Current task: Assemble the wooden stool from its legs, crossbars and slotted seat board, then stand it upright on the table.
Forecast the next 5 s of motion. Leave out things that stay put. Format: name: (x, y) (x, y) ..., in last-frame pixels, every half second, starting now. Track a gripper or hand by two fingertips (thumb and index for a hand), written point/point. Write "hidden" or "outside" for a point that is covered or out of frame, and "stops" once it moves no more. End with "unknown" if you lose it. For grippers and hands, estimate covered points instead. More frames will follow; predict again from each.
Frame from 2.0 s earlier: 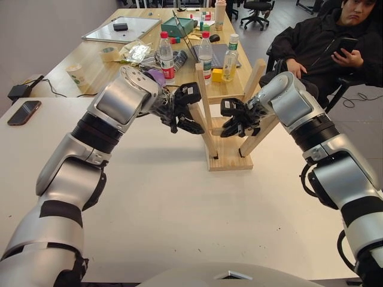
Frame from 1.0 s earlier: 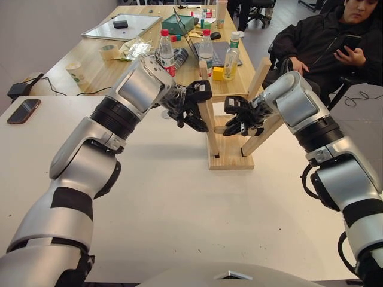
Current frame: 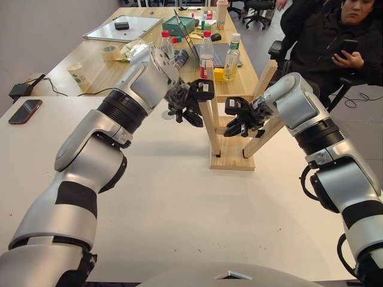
wooden stool: (236, 123) (237, 123) (238, 123) (237, 121) (236, 119) (235, 119) (237, 120) (234, 123) (227, 130) (217, 150) (218, 143)
left gripper: (200, 127)/(204, 124) (203, 129)/(207, 125) (205, 130)/(208, 125) (206, 139)/(207, 133) (192, 109)/(186, 103) (197, 29)/(189, 31) (186, 31)/(178, 34) (180, 79)/(174, 78) (198, 126)/(194, 121) (174, 124)/(171, 119) (139, 113)/(139, 107)
right gripper: (223, 136)/(226, 126) (223, 137)/(226, 128) (219, 139)/(221, 128) (223, 91)/(225, 82) (252, 45)/(256, 37) (289, 37)/(294, 32) (292, 33)/(298, 27) (278, 83)/(285, 76) (247, 137)/(252, 130) (191, 135)/(193, 131) (228, 60)/(237, 56)
hand on the left: (285, 4)/(281, 10) outside outside outside outside outside outside outside (207, 10)/(205, 13) (202, 28)/(198, 24) (204, 29)/(200, 25)
hand on the right: (354, 53)/(342, 51) (354, 53)/(342, 50) (356, 53)/(344, 50) (360, 50)/(348, 47) outside (352, 45)/(340, 42) (343, 36)/(330, 34) (314, 43)/(305, 44) (276, 51)/(271, 58) outside outside

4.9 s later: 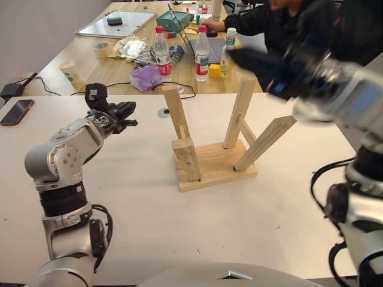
wooden stool: (218, 142) (216, 144) (213, 146) (209, 142) (207, 144) (207, 157) (204, 160) (201, 156) (197, 155) (197, 159) (196, 142)
left gripper: (135, 108)/(135, 103) (153, 130)/(152, 125) (171, 151)/(168, 147) (181, 146)/(178, 143) (185, 147)/(183, 144) (185, 166)/(181, 163) (173, 166)/(170, 163) (171, 158)/(168, 153) (181, 154)/(180, 152) (181, 154)/(179, 152) (178, 157)/(176, 152)
right gripper: (226, 52)/(236, 48) (237, 94)/(244, 88) (247, 135)/(252, 127) (238, 142)/(241, 137) (229, 145)/(231, 142) (227, 154)/(229, 150) (225, 157)/(228, 154) (225, 156)/(228, 152) (224, 156)/(227, 152) (224, 159)/(227, 155) (226, 149)/(229, 143)
hand on the left: (203, 28)/(200, 25) (207, 32)/(202, 26) (211, 35)/(204, 27) (212, 36)/(205, 29) (213, 36)/(205, 31) stops

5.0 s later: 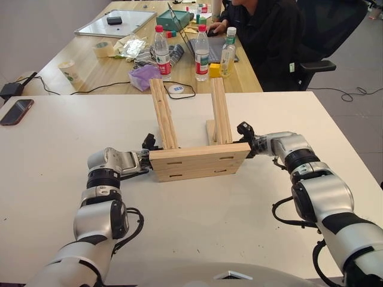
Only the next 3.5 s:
wooden stool: (196, 142) (195, 142) (196, 142) (199, 140) (205, 128) (211, 115) (193, 109) (149, 101)
left gripper: (178, 157)/(176, 152) (136, 139)/(134, 133) (156, 171)/(148, 156) (166, 166)/(160, 152) (164, 131)/(158, 127) (162, 95)/(157, 102) (146, 78)/(144, 85) (108, 104)/(100, 104)
right gripper: (226, 149)/(229, 143) (240, 144)/(248, 134) (243, 173)/(246, 155) (234, 167)/(241, 151) (243, 142)/(248, 136) (251, 117)/(254, 122) (225, 78)/(229, 84) (246, 103)/(255, 89)

